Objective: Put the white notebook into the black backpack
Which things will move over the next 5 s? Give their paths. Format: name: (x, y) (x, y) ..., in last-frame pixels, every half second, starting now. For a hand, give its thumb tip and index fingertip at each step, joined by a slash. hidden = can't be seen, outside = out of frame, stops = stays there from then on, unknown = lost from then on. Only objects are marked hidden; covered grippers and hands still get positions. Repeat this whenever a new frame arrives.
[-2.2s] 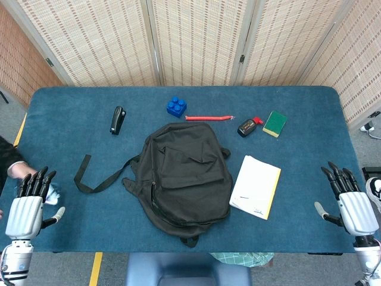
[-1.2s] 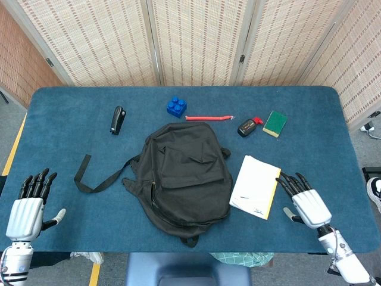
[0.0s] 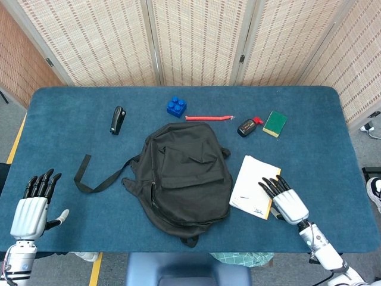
white notebook: (255, 187) (254, 186) (249, 183) (243, 180) (240, 180) (239, 179) (239, 179) (242, 179) (266, 172) (282, 160) (280, 164)
left robot hand: (68, 210)/(61, 173) (68, 210)/(60, 173) (67, 210)/(59, 173) (67, 210)/(60, 174) (68, 210)/(61, 174) (70, 210)/(62, 174) (71, 209)/(64, 173) (71, 209)/(66, 172) (90, 201)/(95, 165) (129, 208)/(147, 178) (163, 225)/(185, 200)
right robot hand: (270, 207)/(258, 182) (268, 206)/(256, 181) (263, 201)/(251, 177) (255, 197)/(243, 175) (250, 197)/(236, 177) (248, 197)/(237, 181) (250, 196)/(244, 185) (254, 194)/(251, 188) (283, 182)/(281, 171) (304, 174)/(300, 160) (301, 177)/(298, 163)

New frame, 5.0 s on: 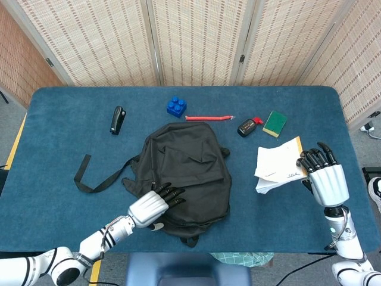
white notebook: (280, 164) (279, 168) (278, 170) (274, 170) (246, 189) (197, 202) (183, 195) (185, 204) (182, 196) (177, 186) (177, 183)
left robot hand: (163, 225)/(185, 200) (176, 224)/(193, 200) (180, 210)/(188, 194) (181, 184)/(185, 175) (177, 147)/(178, 138) (176, 136)/(179, 128) (173, 136)/(176, 128) (169, 137)/(170, 128) (168, 137)/(169, 129) (166, 139)/(167, 129) (165, 140)/(166, 130)
right robot hand: (301, 177)/(298, 163) (299, 180)/(296, 167) (298, 181)/(295, 168) (296, 186)/(293, 172) (274, 201)/(268, 188) (221, 205)/(215, 194) (203, 201)/(197, 192) (203, 211)/(198, 202) (201, 204)/(195, 194) (195, 192)/(189, 181) (193, 188)/(188, 176)

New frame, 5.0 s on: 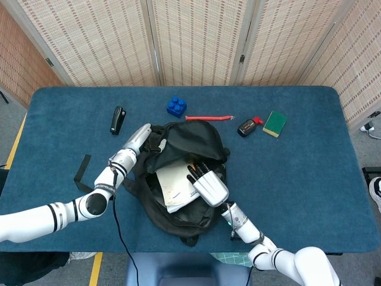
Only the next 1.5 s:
left robot hand: (165, 140)/(166, 130) (164, 143)/(166, 133) (158, 161)/(155, 145) (113, 161)/(111, 137)
right robot hand: (193, 188)/(188, 176) (199, 188)/(189, 167) (250, 207)/(233, 178) (285, 204)/(279, 167)

